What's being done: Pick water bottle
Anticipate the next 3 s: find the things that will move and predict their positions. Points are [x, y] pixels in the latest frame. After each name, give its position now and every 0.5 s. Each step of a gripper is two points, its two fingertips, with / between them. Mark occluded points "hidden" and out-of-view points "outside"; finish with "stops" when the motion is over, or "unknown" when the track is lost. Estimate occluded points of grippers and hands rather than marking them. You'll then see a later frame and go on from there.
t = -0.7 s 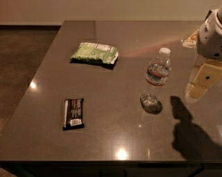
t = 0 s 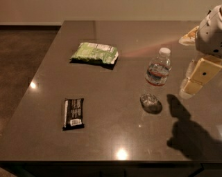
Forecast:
clear plastic water bottle: [156, 78] [156, 78] [156, 78] [156, 78] [155, 76] [155, 65] [153, 52]
robot gripper: [184, 96]/[180, 41] [173, 92]/[173, 45] [162, 89]/[166, 48] [153, 84]/[161, 52] [150, 75]/[159, 58] [150, 64]/[158, 47] [149, 50]/[158, 32]

